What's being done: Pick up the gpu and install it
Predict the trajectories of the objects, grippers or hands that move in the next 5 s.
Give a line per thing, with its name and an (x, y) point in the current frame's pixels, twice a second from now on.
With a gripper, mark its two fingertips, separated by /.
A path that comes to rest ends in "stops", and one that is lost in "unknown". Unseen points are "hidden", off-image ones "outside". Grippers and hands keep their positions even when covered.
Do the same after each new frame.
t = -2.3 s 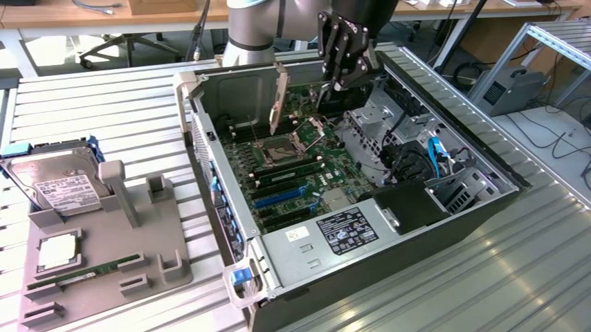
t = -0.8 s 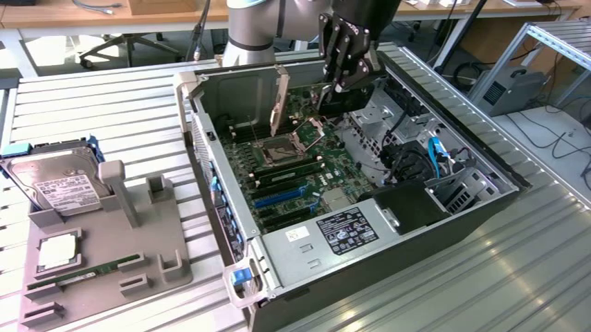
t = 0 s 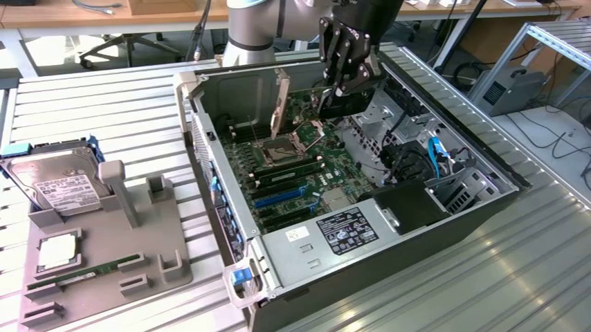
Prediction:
graphics card with metal bracket: (323, 105) (324, 107) (326, 113) (327, 120) (326, 123) (324, 124) (322, 124) (322, 125) stops
gripper: (328, 95)/(333, 102) (328, 95)/(333, 102) (329, 100)/(334, 107) (333, 110)/(338, 118) (331, 112)/(336, 120) (329, 113)/(335, 121) (328, 113)/(333, 122) stops

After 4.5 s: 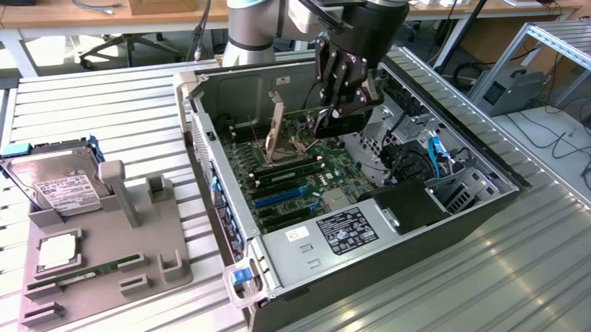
graphics card with metal bracket: (319, 126) (318, 127) (317, 127) (317, 127) (316, 127) (315, 128) (315, 129) (314, 130) (313, 134) (312, 137) (311, 140)
gripper: (325, 114)/(330, 123) (324, 115)/(329, 123) (323, 115)/(328, 123) (322, 115)/(328, 123) (322, 115)/(327, 124) (321, 116)/(326, 124) (320, 117)/(325, 125) (320, 118)/(325, 126) (318, 126)/(323, 134) stops

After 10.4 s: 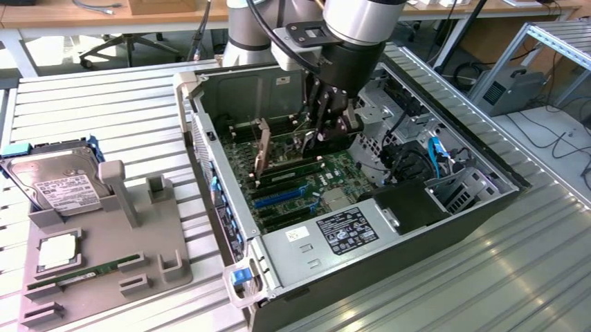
graphics card with metal bracket: (306, 148) (305, 148) (305, 149) (305, 149) (304, 152) (303, 155) (302, 156) (301, 156) (301, 157) stops
gripper: (311, 135)/(316, 144) (311, 136)/(315, 144) (310, 137)/(315, 145) (310, 138)/(315, 146) (310, 138)/(314, 146) (308, 143)/(313, 152) (308, 144)/(313, 152) (308, 145)/(312, 153) (307, 145)/(312, 153) (306, 147)/(310, 155) (305, 150)/(310, 158)

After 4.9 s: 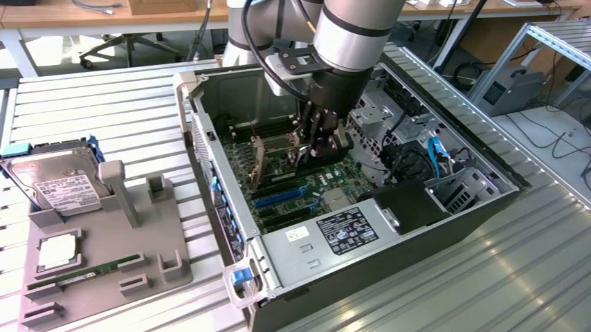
graphics card with metal bracket: (299, 161) (299, 162) (298, 164) (296, 169) (295, 172) (295, 173) stops
gripper: (305, 150)/(310, 158) (305, 150)/(310, 158) (303, 151)/(308, 159) (301, 156)/(305, 164) (301, 159)/(305, 167) (301, 161)/(305, 169) stops

